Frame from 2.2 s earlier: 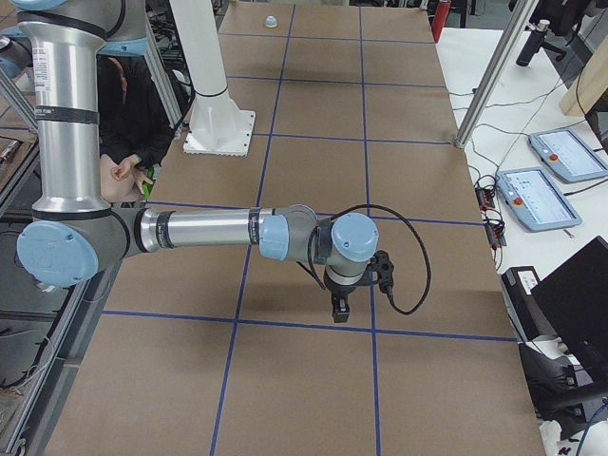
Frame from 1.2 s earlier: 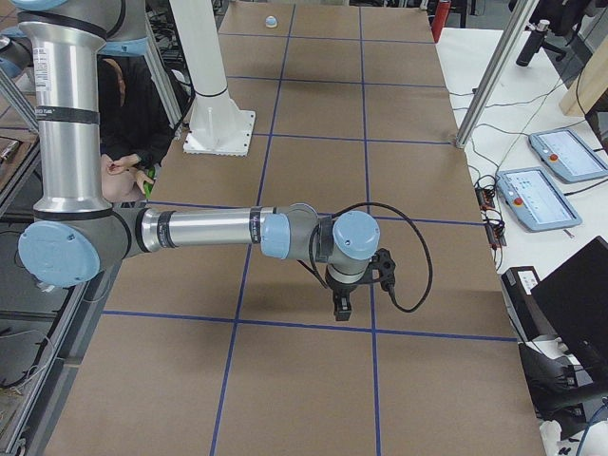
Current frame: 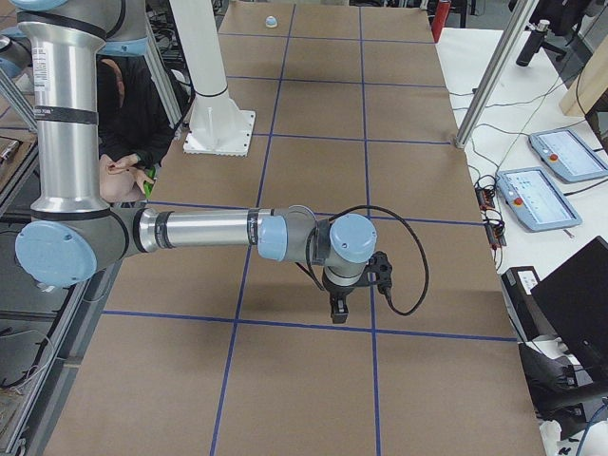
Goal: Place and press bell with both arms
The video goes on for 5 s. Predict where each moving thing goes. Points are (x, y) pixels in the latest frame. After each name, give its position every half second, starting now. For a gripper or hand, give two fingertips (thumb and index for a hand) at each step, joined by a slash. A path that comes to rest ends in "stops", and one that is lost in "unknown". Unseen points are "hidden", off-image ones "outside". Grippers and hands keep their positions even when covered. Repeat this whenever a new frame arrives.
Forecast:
hand on the left: (116, 167)/(123, 174) (116, 167)/(123, 174) (116, 167)/(123, 174) (116, 167)/(123, 174) (115, 167)/(123, 174) (115, 166)/(123, 175) (116, 167)/(124, 175) (116, 165)/(125, 173) (117, 160)/(125, 169) stops
robot's left gripper: outside (295, 2)/(303, 17) (272, 15)/(285, 28) (261, 19)/(278, 26) (259, 24)/(274, 27) (255, 24)/(270, 26) (255, 22)/(270, 24) stops

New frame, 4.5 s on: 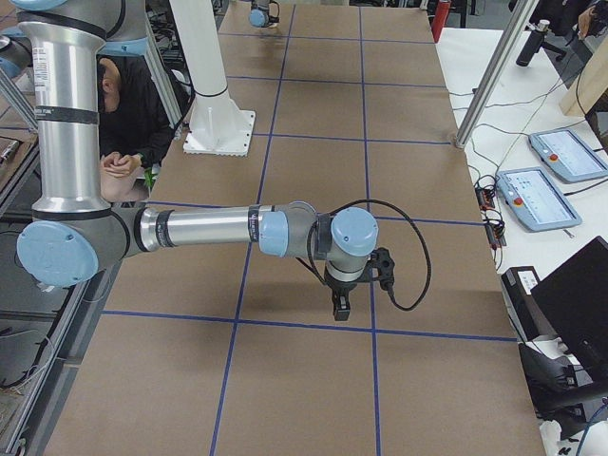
small blue and white bell: (271, 22) (271, 22) (271, 22) (271, 22) (271, 22) (271, 21) (271, 20) (272, 17) (276, 6) (286, 4) (300, 6)
robot's left gripper: (257, 19)/(272, 22) (258, 19)/(273, 21) (259, 18)/(273, 22) (259, 19)/(273, 22) (259, 19)/(273, 23) (259, 19)/(273, 22) (262, 18)/(272, 20) (263, 14)/(273, 15) (264, 4)/(273, 7) (268, 4)/(278, 8) (289, 9)/(297, 16)

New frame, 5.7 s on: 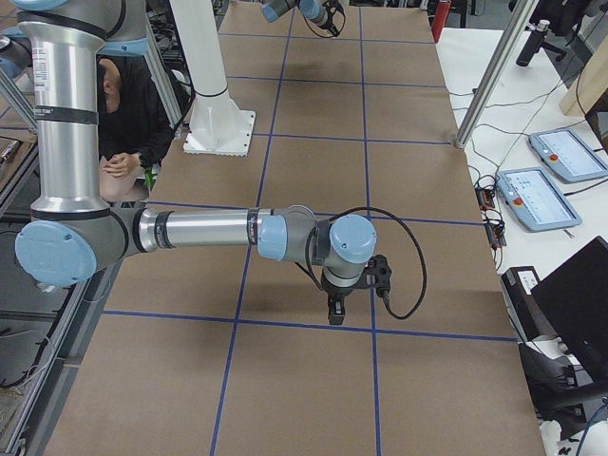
small blue and white bell: (333, 31) (344, 53) (354, 75) (363, 98) (367, 120) (366, 131) (364, 134) (363, 137) stops
hand on the left: (118, 156)/(125, 165) (117, 160)/(124, 171) (116, 165)/(123, 176) (117, 169)/(123, 181) (120, 173)/(129, 184) (120, 176)/(130, 187) (118, 175)/(126, 185) (118, 175)/(125, 184) (119, 175)/(125, 183) outside outside
hand on the right: (111, 159)/(103, 167) (112, 161)/(105, 170) (112, 163)/(107, 173) (112, 164)/(109, 175) (113, 165)/(111, 174) (112, 167)/(113, 176) (111, 165)/(110, 174) (111, 164)/(110, 174) (111, 163)/(111, 174) outside outside
robot's left gripper: (329, 27)/(335, 36) (347, 46)/(351, 55) (357, 72)/(359, 80) (366, 94)/(365, 102) (371, 118)/(369, 126) (369, 126)/(367, 135) (368, 130)/(366, 139) (367, 128)/(364, 140) (374, 121)/(370, 134) (389, 102)/(385, 116) (389, 65)/(385, 77)
robot's right gripper: (331, 282)/(332, 316) (332, 280)/(334, 315) (334, 278)/(337, 312) (339, 274)/(342, 308) (346, 267)/(351, 300) (345, 267)/(350, 300) (345, 267)/(349, 301) (346, 266)/(350, 300) (354, 257)/(360, 290) (375, 210)/(379, 240) (381, 149)/(381, 172)

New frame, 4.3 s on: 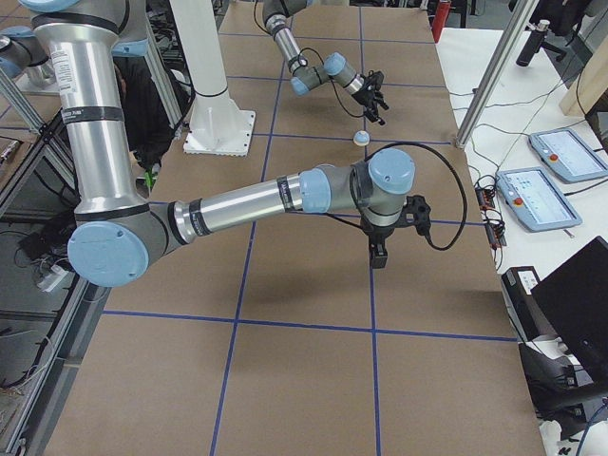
robot's left gripper: (386, 111)/(382, 125) (390, 78)/(386, 91) (386, 38)/(381, 49) (366, 14)/(361, 25) outside/(342, 10) stops
robot's right gripper: (370, 229)/(374, 260) (383, 166)/(384, 191) (373, 129)/(370, 147) (371, 126)/(370, 131) (371, 123)/(371, 123) (366, 125)/(366, 125) (366, 129)/(366, 129) (362, 133)/(362, 133) (361, 134)/(361, 134) (362, 134)/(362, 134) (369, 118)/(369, 118)

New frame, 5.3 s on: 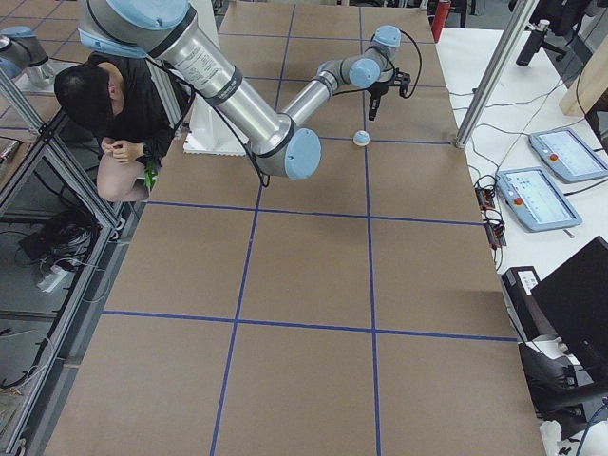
hand on the left: (115, 141)/(122, 149) (115, 141)/(122, 149) outside outside outside (115, 142)/(122, 150) (115, 142)/(122, 150) (115, 142)/(122, 150) (117, 146)/(122, 156) (126, 156)/(126, 169) (133, 161)/(130, 175)
hand on the right: (112, 144)/(105, 151) (112, 144)/(105, 151) outside outside outside (112, 145)/(105, 152) (112, 145)/(105, 152) (112, 145)/(105, 152) (115, 151)/(110, 159) (125, 160)/(122, 171) (133, 166)/(132, 178)
robot's left gripper: outside/(337, 7) outside stops
robot's right gripper: (372, 114)/(371, 121) (368, 135)/(369, 154) (364, 178)/(369, 201) (345, 239)/(351, 268) (321, 273)/(325, 306) (320, 280)/(323, 313) (326, 282)/(332, 315) (331, 277)/(337, 310) stops

